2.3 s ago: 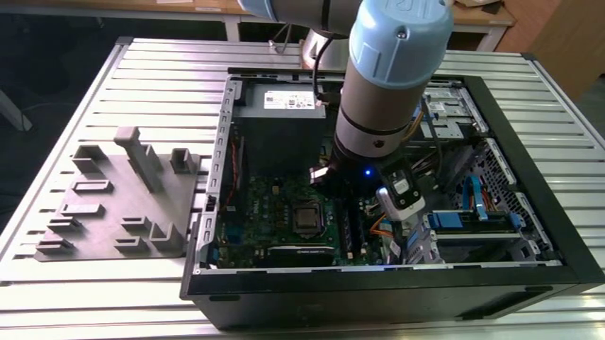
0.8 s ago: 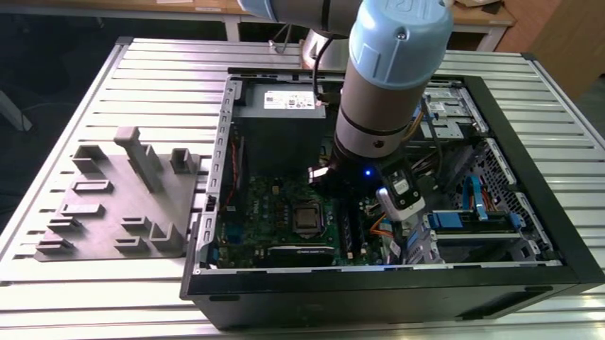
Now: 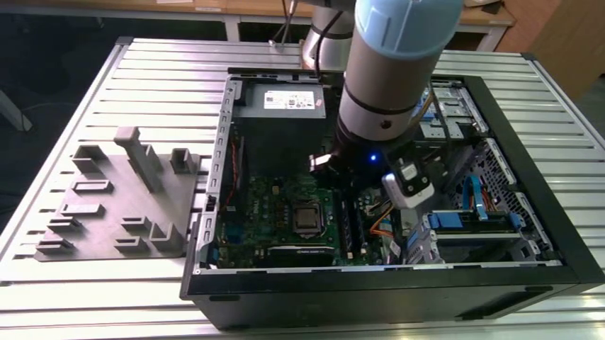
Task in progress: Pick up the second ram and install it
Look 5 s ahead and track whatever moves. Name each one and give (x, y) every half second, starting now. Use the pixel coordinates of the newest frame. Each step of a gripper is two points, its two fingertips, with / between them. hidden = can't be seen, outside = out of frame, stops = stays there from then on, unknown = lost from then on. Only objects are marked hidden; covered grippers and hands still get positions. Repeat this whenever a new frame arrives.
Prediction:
gripper: (353, 198)/(344, 198) (355, 193)/(346, 193) (355, 194)/(346, 194) (350, 194)/(350, 194) (350, 194)/(350, 194) (350, 194)/(350, 194) (350, 194)/(350, 194) (350, 193)/(350, 193) (349, 187)/(349, 187) (348, 181)/(348, 181) (347, 180)/(347, 180)

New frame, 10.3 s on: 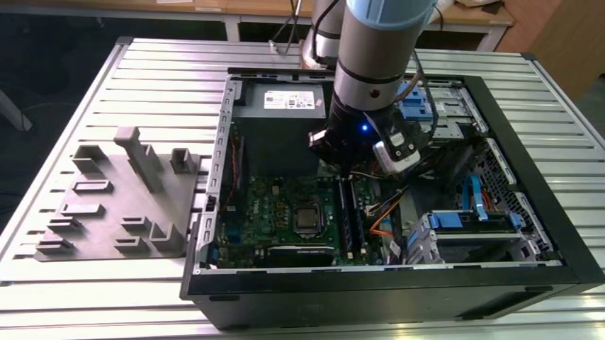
gripper: (345, 175)/(345, 175) (345, 173)/(345, 173) (345, 173)/(345, 173) (345, 175)/(345, 175) (346, 178)/(346, 178) (346, 182)/(346, 182) (347, 185)/(347, 185) (347, 189)/(347, 189) (348, 192)/(348, 192) (348, 196)/(348, 196) (349, 201)/(349, 201)

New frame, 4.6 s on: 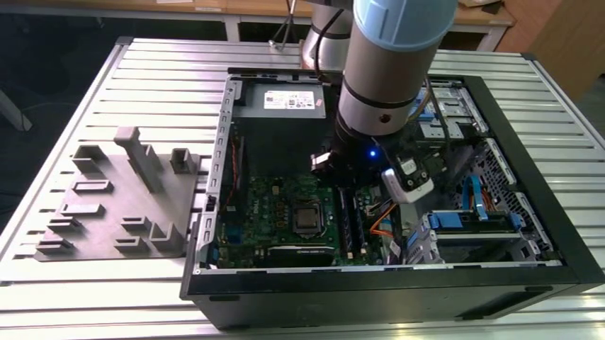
gripper: (349, 197)/(349, 197) (349, 202)/(349, 202) (350, 206)/(350, 206) (351, 211)/(351, 211) (351, 216)/(351, 216) (352, 222)/(352, 222) (353, 226)/(353, 226) (352, 228)/(352, 228) stops

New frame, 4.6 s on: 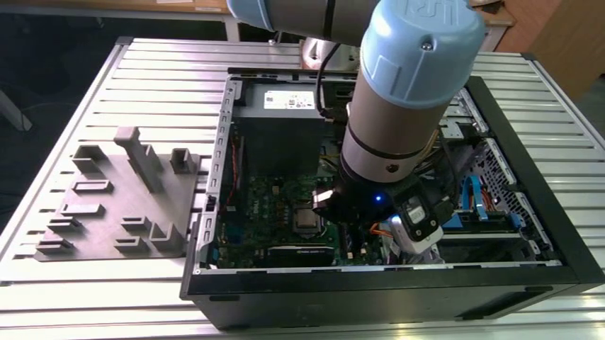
gripper: (351, 230)/(351, 230) (351, 231)/(351, 231) (351, 232)/(351, 232) (350, 233)/(350, 233) (350, 233)/(350, 233) (350, 233)/(350, 233) (351, 232)/(351, 232) (353, 225)/(353, 225) (355, 219)/(355, 219) (355, 217)/(355, 217) (353, 205)/(353, 205)

